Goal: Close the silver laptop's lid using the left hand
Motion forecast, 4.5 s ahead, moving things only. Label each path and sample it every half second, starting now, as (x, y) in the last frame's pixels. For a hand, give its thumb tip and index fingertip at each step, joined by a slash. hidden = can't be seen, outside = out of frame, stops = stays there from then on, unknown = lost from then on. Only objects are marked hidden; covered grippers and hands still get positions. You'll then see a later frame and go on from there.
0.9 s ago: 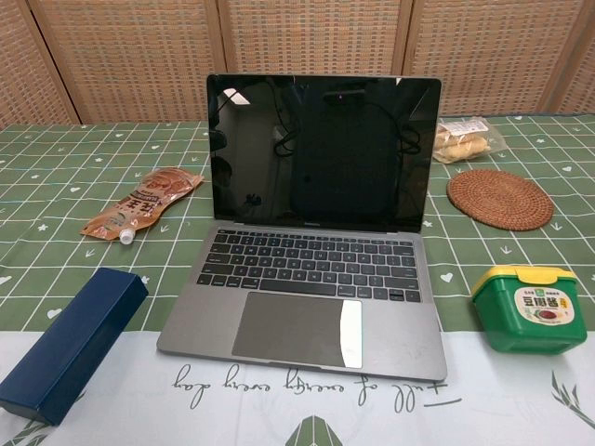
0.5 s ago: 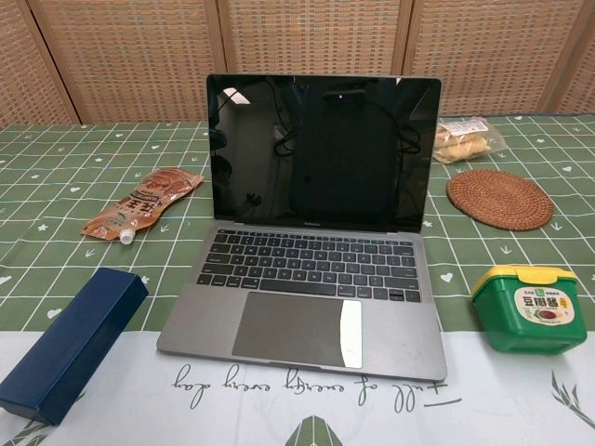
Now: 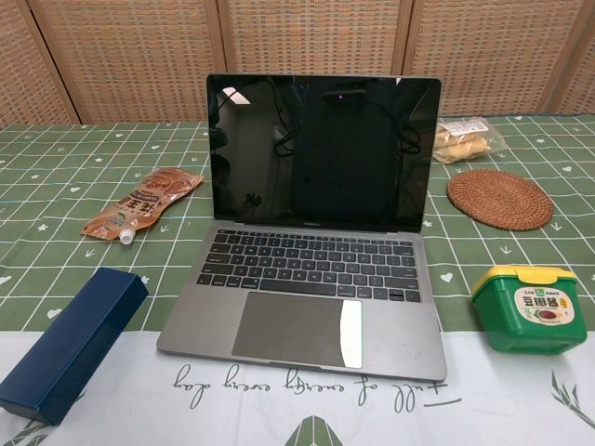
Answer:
silver laptop: (312, 226) (312, 226) (312, 226) (312, 226) (313, 226) (314, 231) (311, 263) (308, 299) stops
five-fingered robot hand: outside (0, 82)/(37, 63) (163, 53)/(214, 42) (264, 56)/(309, 53) (300, 61)/(327, 77) (305, 67)/(333, 95) (275, 122)/(307, 160) (228, 214)/(267, 258) (224, 282)/(259, 327) (210, 234)/(272, 258)

